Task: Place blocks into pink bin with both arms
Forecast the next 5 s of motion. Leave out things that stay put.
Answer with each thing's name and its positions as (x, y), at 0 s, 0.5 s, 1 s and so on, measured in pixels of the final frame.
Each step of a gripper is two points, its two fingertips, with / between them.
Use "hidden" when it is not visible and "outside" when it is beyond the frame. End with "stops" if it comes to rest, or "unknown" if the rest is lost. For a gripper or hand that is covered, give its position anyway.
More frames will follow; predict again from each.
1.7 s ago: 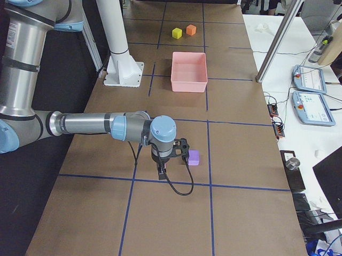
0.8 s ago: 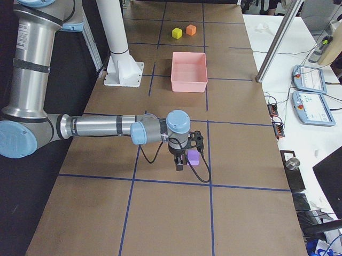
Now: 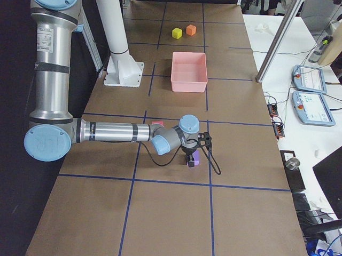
purple block: (193, 157) (194, 156) (195, 155) (197, 144) (200, 109) (196, 90) (187, 83) (183, 79) stops
robot's left gripper: outside outside outside outside outside outside outside outside (199, 8)/(194, 12) (194, 22)/(189, 26) (193, 27)/(188, 31)
robot's right gripper: (187, 149)/(190, 164) (187, 151)/(190, 166) (189, 154)/(192, 166) (195, 142)/(197, 151) (199, 105)/(200, 113) (194, 73)/(193, 80) (185, 63)/(183, 70) (186, 60)/(184, 69) (192, 66)/(191, 76) (193, 72)/(192, 82) (192, 74)/(192, 84)

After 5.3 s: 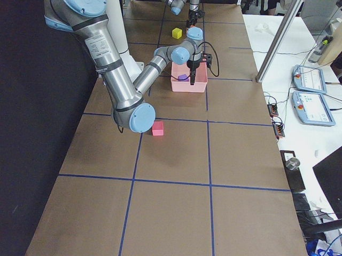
red block: (158, 128) (158, 128) (158, 128) (158, 128) (158, 128) (158, 128) (158, 128) (158, 126) (159, 125) (168, 105) (177, 84)
orange block: (191, 30) hidden hidden (201, 35) (191, 47) (181, 60) stops
robot's left gripper: (193, 29)/(188, 32) (195, 31)/(192, 33) (202, 31)/(200, 33) (201, 36)/(200, 37) (192, 44)/(192, 47) (186, 49)/(185, 55) (186, 50)/(184, 55) (186, 49)/(184, 55) (186, 49)/(184, 55) (185, 47)/(182, 53) (186, 40)/(181, 45)
robot's right gripper: (192, 74)/(192, 85) (193, 75)/(193, 85) (195, 79)/(196, 89) (189, 90)/(191, 101) (181, 102)/(184, 114) (175, 108)/(176, 121) (165, 115)/(166, 127) (157, 123)/(157, 134) (155, 124)/(156, 131) (163, 104)/(164, 112) (176, 79)/(176, 86)

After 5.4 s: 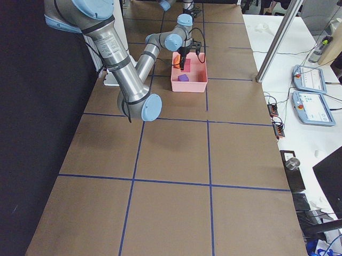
yellow block: hidden hidden hidden hidden hidden hidden hidden (189, 29) (189, 34) (191, 44) (192, 57)
robot's left gripper: (190, 29)/(184, 34) (189, 22)/(183, 27) (184, 21)/(179, 25) (179, 26)/(175, 31) (178, 30)/(173, 34) (178, 32)/(173, 37) (178, 34)/(174, 37) (186, 32)/(183, 35) (191, 31)/(190, 35) (191, 44)/(190, 48) (192, 36)/(190, 43)
robot's right gripper: (183, 63)/(182, 70) (184, 55)/(182, 61) (183, 53)/(181, 62) (182, 57)/(179, 65) (180, 57)/(178, 66) (180, 59)/(178, 68) (189, 63)/(188, 72) (194, 79)/(195, 90) (190, 103)/(194, 116) (181, 125)/(188, 139) (174, 133)/(181, 148)

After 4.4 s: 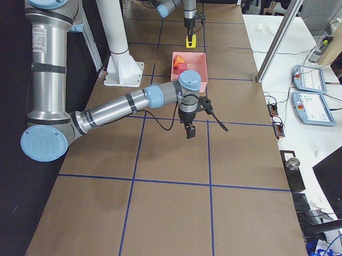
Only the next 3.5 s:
yellow block: (191, 41) (192, 55) (192, 65) stops
robot's left gripper: (191, 42)/(190, 46) (191, 39)/(190, 45) (196, 22)/(193, 28) (198, 2)/(194, 7) outside outside stops
robot's right gripper: (183, 122)/(189, 136) (176, 131)/(182, 146) (165, 147)/(171, 164) (159, 160)/(164, 178) stops

